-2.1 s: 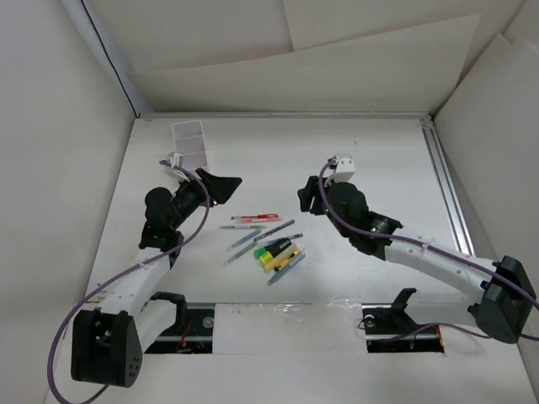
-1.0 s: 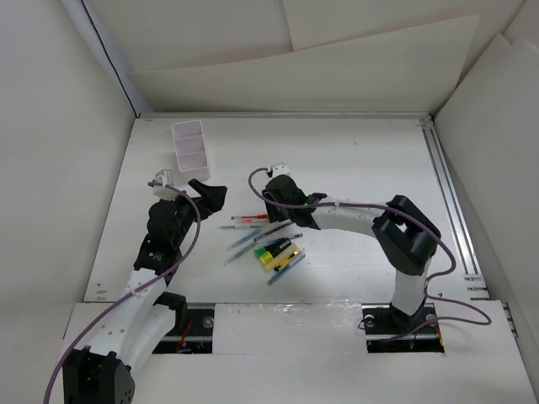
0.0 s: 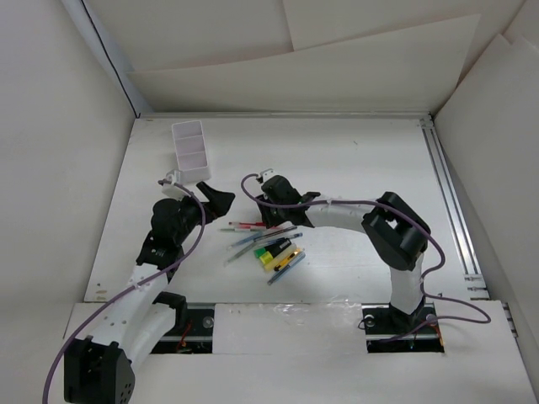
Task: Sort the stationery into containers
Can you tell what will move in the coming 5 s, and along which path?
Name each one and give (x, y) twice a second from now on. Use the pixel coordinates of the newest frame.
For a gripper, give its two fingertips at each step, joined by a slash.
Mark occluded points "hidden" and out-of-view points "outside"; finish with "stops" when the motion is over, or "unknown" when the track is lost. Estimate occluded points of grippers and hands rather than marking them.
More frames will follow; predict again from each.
red pen: (253, 224) (253, 226) (254, 221) (257, 211) (260, 198) (254, 192) (249, 201) (242, 196) (230, 171) (198, 119) hidden
left gripper: (235, 195)/(202, 182) (230, 201)/(199, 187) (230, 204)/(200, 188) (233, 205)/(203, 187) (238, 201)/(208, 184) (241, 192)/(215, 179) (239, 184)/(222, 179) (233, 172)/(227, 174) (217, 152)/(213, 152) (190, 112)/(186, 111) (191, 121)/(186, 121)
right gripper: (268, 227)/(265, 218) (269, 230)/(266, 221) (268, 227)/(266, 221) (268, 224)/(266, 217) (269, 214)/(268, 208) (264, 209)/(264, 203) (258, 215)/(258, 210) (259, 217)/(265, 212) (273, 211)/(288, 209) (278, 213)/(294, 211) (277, 214)/(292, 212)

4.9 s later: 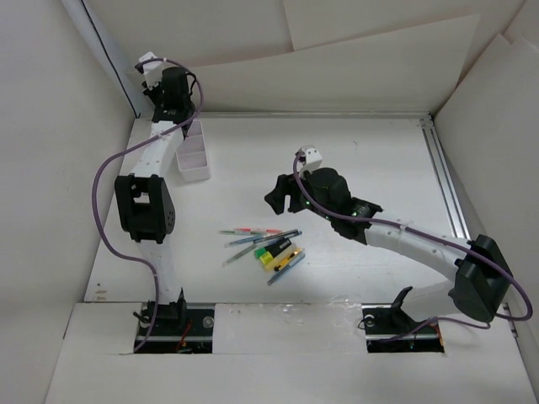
pink highlighter pen: (258, 231) (258, 231) (258, 231) (258, 231) (258, 231) (258, 227) (260, 217) (260, 204) (253, 199) (251, 198) (232, 163)
left gripper: (190, 120)/(185, 120) (194, 125)/(189, 125) (196, 132)/(177, 127) (192, 120)/(162, 101) (204, 152)/(172, 142) (220, 189)/(186, 177) (227, 199)/(195, 184) (234, 196)/(202, 179) (247, 184)/(219, 166) (245, 180)/(239, 182) (223, 149)/(220, 150)
right gripper: (277, 214)/(292, 212) (277, 213)/(292, 211) (275, 215)/(290, 213) (271, 221)/(271, 212) (263, 230)/(256, 221) (266, 233)/(262, 223) (270, 228)/(267, 220) (269, 222)/(268, 215) (263, 215)/(261, 208) (259, 213)/(261, 207) (272, 211)/(284, 208)

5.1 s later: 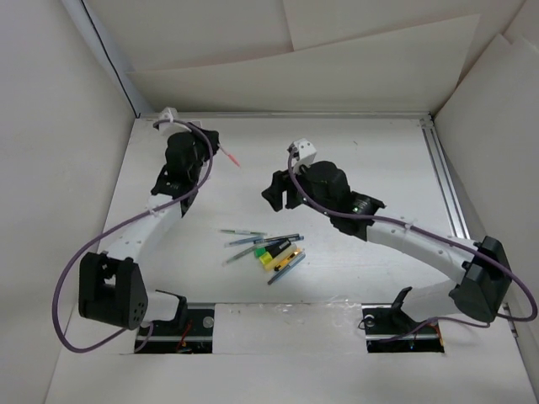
pink highlighter pen: (227, 154) (201, 123) hidden hidden hidden hidden hidden (178, 133) stops
left gripper: (218, 141)/(215, 142) (192, 118)/(188, 117) (191, 124)/(186, 124) (194, 130)/(188, 129) (195, 135)/(183, 132) (194, 125)/(168, 114) (202, 138)/(173, 117) (221, 189)/(191, 176) (227, 207)/(197, 192) (227, 214)/(199, 198) (228, 216)/(201, 199)
right gripper: (275, 210)/(290, 209) (279, 210)/(293, 208) (278, 210)/(293, 208) (277, 212)/(291, 210) (277, 212)/(291, 210) (276, 214)/(284, 210) (270, 221)/(259, 211) (265, 232)/(257, 224) (264, 235)/(260, 228) (259, 234)/(256, 227) (260, 230)/(257, 224)

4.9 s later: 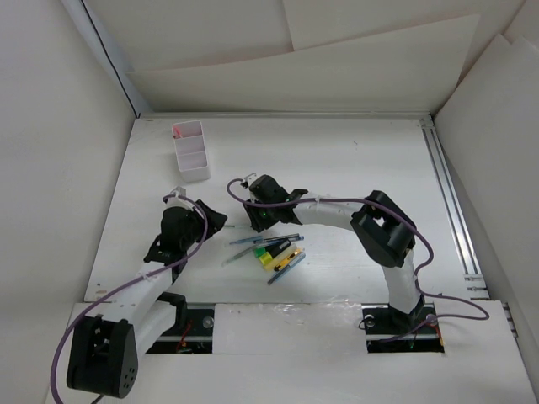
thin green pen: (246, 226) (251, 211) (252, 210) (248, 193) (251, 204) (251, 204) (241, 178) (194, 134) hidden hidden hidden
left gripper: (227, 216)/(200, 199) (229, 216)/(203, 198) (232, 207)/(205, 189) (237, 184)/(209, 168) (242, 183)/(219, 172) (243, 180)/(236, 183) (233, 157)/(228, 162) (184, 122)/(180, 123) (172, 123)/(167, 123) (179, 132)/(173, 132) (182, 135)/(176, 135)
right gripper: (259, 231)/(256, 225) (263, 227)/(260, 221) (264, 227)/(262, 221) (263, 213)/(261, 207) (262, 219)/(261, 213) (261, 220)/(262, 213) (270, 224)/(280, 221) (275, 219)/(288, 217) stops

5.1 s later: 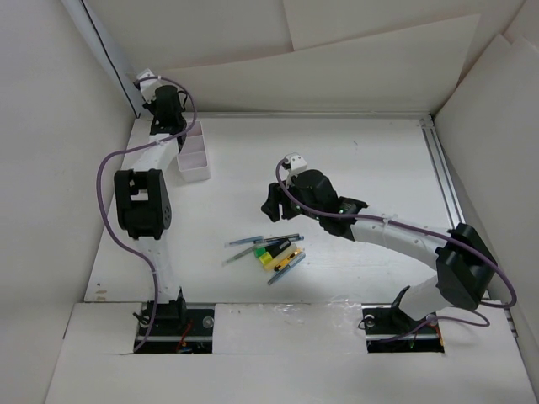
light blue pen: (244, 241) (244, 241) (244, 241) (244, 241) (244, 240) (239, 232) (235, 224) (231, 214) (228, 205) (228, 199) (227, 198)
left gripper: (183, 136)/(177, 136) (180, 118)/(162, 106) (180, 108)/(152, 87) (202, 157)/(171, 142) (222, 201)/(188, 191) (223, 206)/(191, 194) (226, 211)/(194, 198) (236, 217)/(201, 205) (250, 235)/(241, 235) (256, 228)/(251, 230) (240, 195)/(210, 184)
right gripper: (274, 221)/(286, 219) (273, 222)/(273, 215) (271, 224)/(261, 213) (264, 234)/(257, 224) (258, 243)/(253, 234) (258, 237)/(253, 227) (258, 231)/(252, 220) (263, 224)/(257, 215) (266, 256)/(256, 246) (272, 257)/(265, 249) (266, 236)/(257, 221)

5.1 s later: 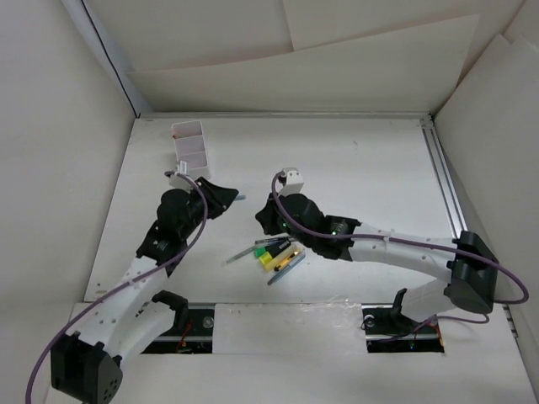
light blue pen: (227, 198) (227, 198) (227, 198) (226, 195) (225, 193) (224, 192) (224, 192) (222, 195) (220, 192) (216, 179) (192, 140)
left gripper: (238, 191)/(205, 178) (231, 198)/(215, 189) (227, 199)/(216, 190) (223, 199)/(218, 190) (219, 198)/(219, 189) (216, 197)/(219, 186) (208, 198)/(220, 184) (211, 196)/(218, 187) (211, 189)/(216, 185) (208, 176)/(212, 171) (184, 136)/(188, 132)
right gripper: (265, 233)/(256, 217) (281, 210)/(274, 195) (289, 211)/(280, 198) (288, 211)/(280, 199) (288, 211)/(280, 198) (289, 211)/(280, 198) (289, 212)/(279, 199) (289, 212)/(279, 198) (290, 211)/(279, 197) stops

